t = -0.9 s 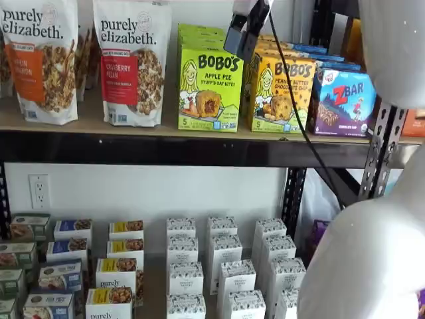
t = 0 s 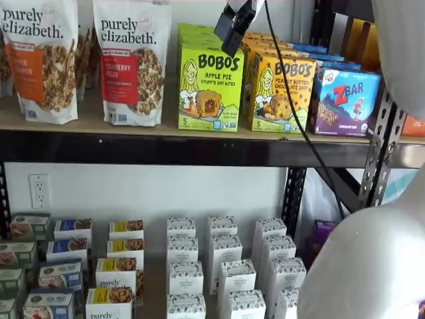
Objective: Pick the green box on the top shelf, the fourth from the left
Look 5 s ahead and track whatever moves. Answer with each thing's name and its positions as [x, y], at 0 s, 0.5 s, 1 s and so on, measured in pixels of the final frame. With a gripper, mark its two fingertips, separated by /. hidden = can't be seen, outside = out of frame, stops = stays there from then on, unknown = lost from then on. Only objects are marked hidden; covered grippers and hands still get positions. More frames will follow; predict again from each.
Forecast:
robot gripper: [228, 54]/[220, 37] [231, 58]/[223, 39] [233, 63]/[226, 41] [233, 67]/[226, 45] [233, 71]/[226, 49] [232, 76]/[226, 51] [230, 78]/[226, 54] [229, 78]/[226, 55] [228, 78]/[224, 57] [227, 78]/[224, 62] [226, 77]/[224, 65]

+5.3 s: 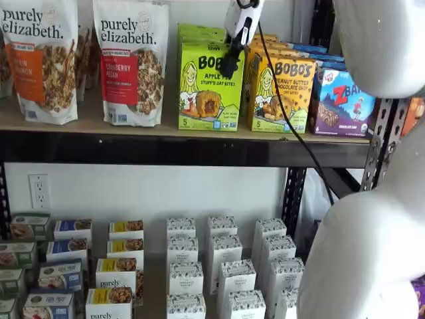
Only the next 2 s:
green Bobo's apple pie box: [211, 87] [211, 85] [209, 85] [215, 92] [222, 100]
robot gripper: [225, 76]/[224, 66] [226, 74]/[225, 64] [227, 73]/[226, 63] [233, 80]/[231, 70] [240, 90]/[238, 79]

